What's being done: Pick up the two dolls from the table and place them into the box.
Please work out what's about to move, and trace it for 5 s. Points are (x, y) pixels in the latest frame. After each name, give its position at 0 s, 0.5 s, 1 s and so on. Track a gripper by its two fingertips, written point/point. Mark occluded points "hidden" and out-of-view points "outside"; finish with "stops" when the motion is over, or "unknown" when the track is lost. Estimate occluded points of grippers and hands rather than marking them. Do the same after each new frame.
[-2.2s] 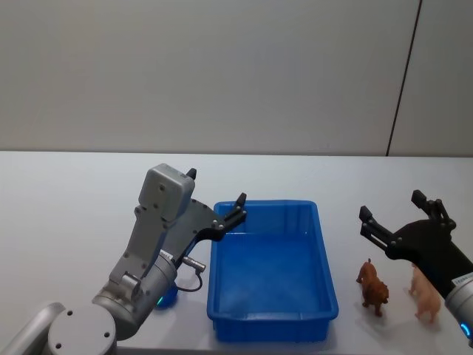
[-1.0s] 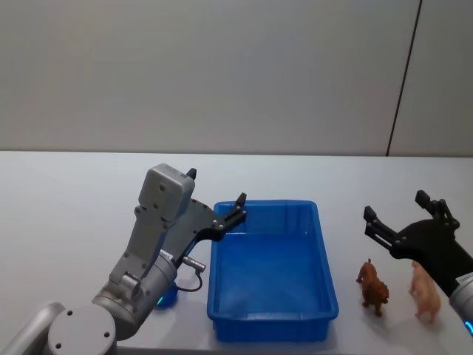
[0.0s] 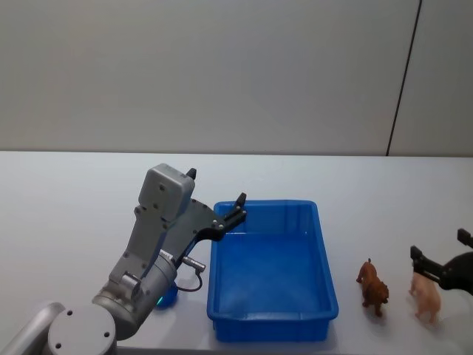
pink toy pig: (425, 291) (425, 291) (425, 291) (426, 286) (426, 271) (404, 226) (354, 219) (303, 238) (283, 303) stops
robot's right gripper: (411, 249)/(455, 232) (410, 276)/(453, 258) (402, 294)/(442, 276) (409, 295)/(431, 285) (413, 280)/(429, 274) (395, 235)/(411, 229) (334, 218)/(349, 209) (291, 236)/(309, 223) (280, 242)/(317, 217) (318, 242)/(359, 217) (347, 258)/(387, 234)

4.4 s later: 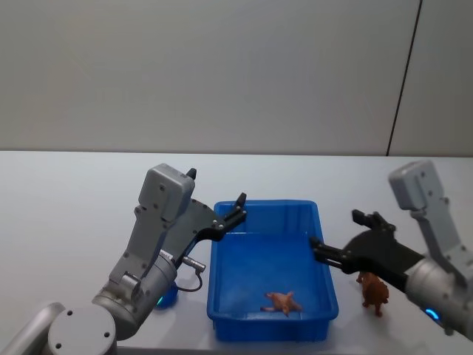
pink toy pig: (283, 303) (283, 303) (283, 303) (283, 303) (283, 303) (283, 303) (283, 303) (282, 303) (276, 303) (271, 303) (268, 303)
brown toy lion: (372, 287) (372, 287) (372, 287) (372, 287) (374, 283) (374, 270) (360, 232) (325, 219) (292, 248) (259, 276) (246, 287)
robot's right gripper: (310, 240)/(350, 215) (344, 255)/(384, 231) (354, 278)/(393, 253) (355, 297)/(393, 271) (362, 298)/(387, 282) (366, 287)/(383, 277) (353, 242)/(370, 231) (318, 230)/(335, 219) (293, 250)/(324, 229) (307, 245)/(346, 219) (330, 242)/(368, 216)

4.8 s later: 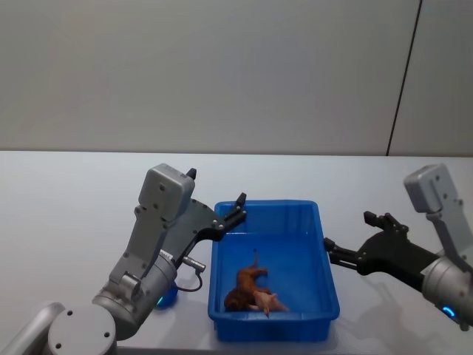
blue toy figure: (163, 290) (163, 290) (163, 290) (163, 290) (163, 290) (163, 290) (163, 290) (158, 285) (173, 251) (213, 249) (240, 253)
robot's left gripper: (190, 175)/(237, 199) (185, 182)/(232, 205) (163, 212)/(210, 232) (144, 243)/(190, 261) (137, 269)/(181, 286) (135, 277)/(177, 296) (139, 281)/(175, 299) (145, 283)/(167, 294) (158, 250)/(176, 261) (208, 213)/(224, 226) (235, 189)/(265, 216)
robot's right gripper: (324, 243)/(362, 217) (336, 241)/(373, 215) (339, 240)/(377, 214) stops

